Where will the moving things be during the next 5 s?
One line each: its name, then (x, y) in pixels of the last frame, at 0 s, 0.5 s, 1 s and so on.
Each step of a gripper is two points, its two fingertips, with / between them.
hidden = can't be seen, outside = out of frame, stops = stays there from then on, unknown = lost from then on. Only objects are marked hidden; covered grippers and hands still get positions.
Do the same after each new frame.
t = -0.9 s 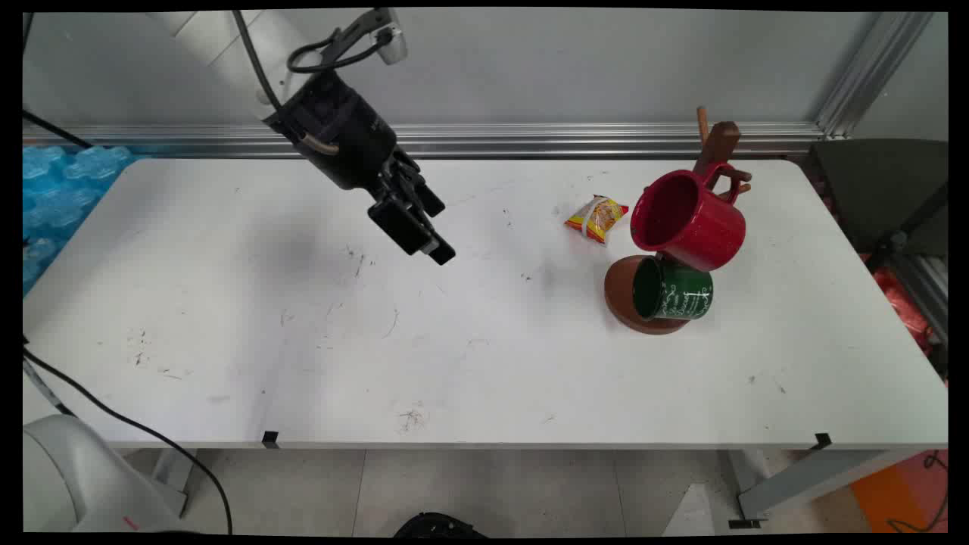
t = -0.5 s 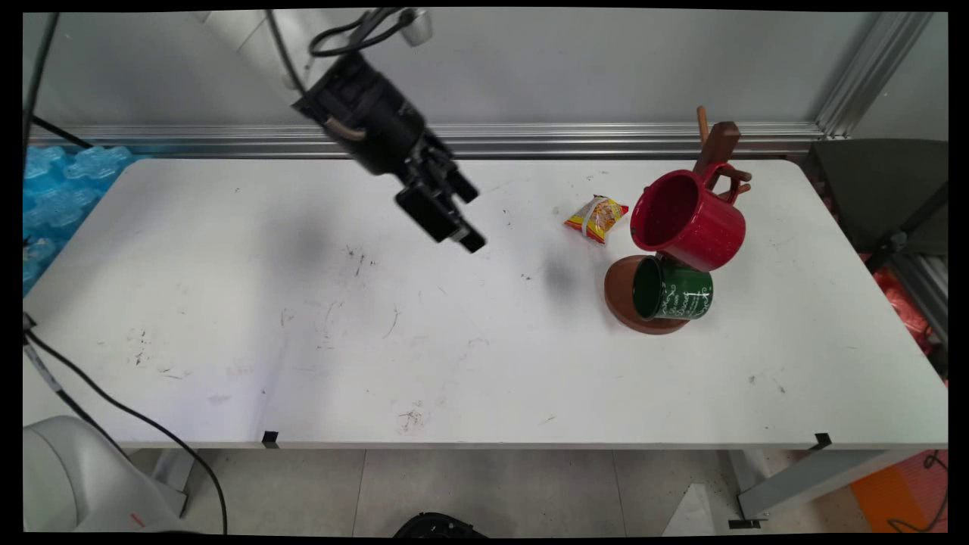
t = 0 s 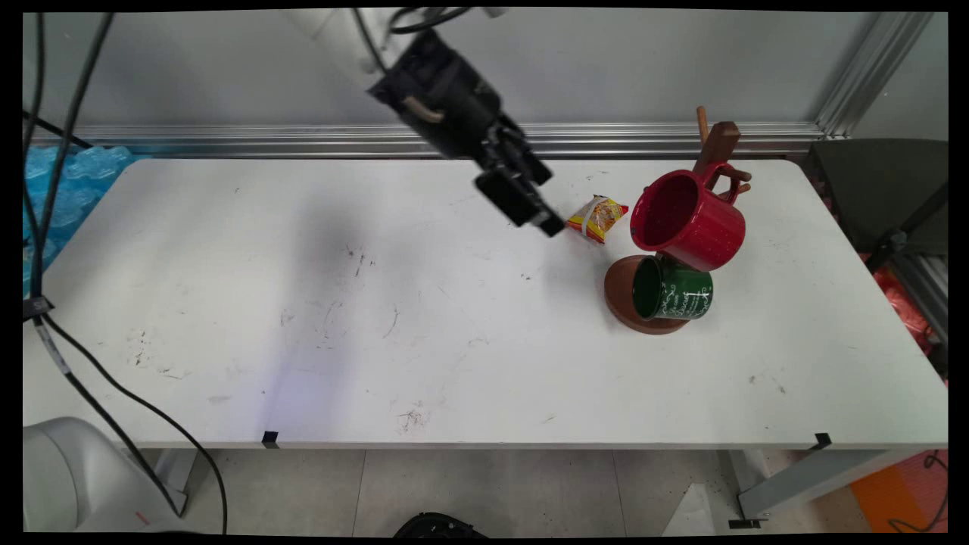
red mug: (690, 218) (690, 218) (690, 218) (690, 218) (691, 216) (693, 212) (695, 207) (709, 216) (724, 226) (649, 227) (573, 228)
black robot gripper: (557, 230)/(547, 179) (654, 234)/(637, 184) (695, 247)/(673, 203) (719, 256)/(694, 215) (724, 253)/(702, 219) (719, 242)/(704, 222) (715, 232)/(706, 224) (732, 241)/(722, 232) (749, 253)/(737, 242) (666, 255)/(656, 243) (582, 257)/(576, 244)

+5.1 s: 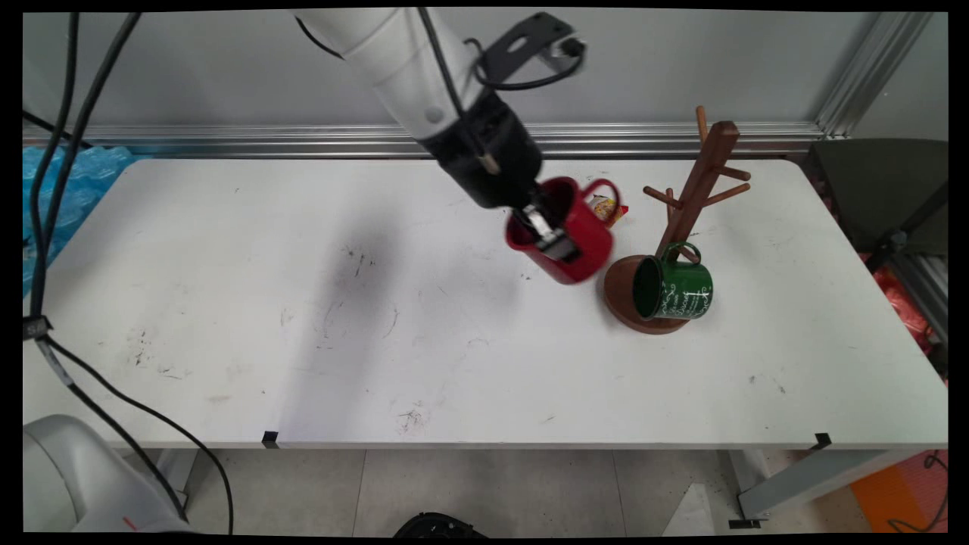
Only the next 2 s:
red mug: (563, 229) (508, 199) (463, 186) (446, 206) (436, 220)
black robot gripper: (571, 257)/(565, 244) (511, 225)/(507, 213) (460, 210)/(459, 198) (442, 229)/(442, 217) (433, 241)/(433, 229)

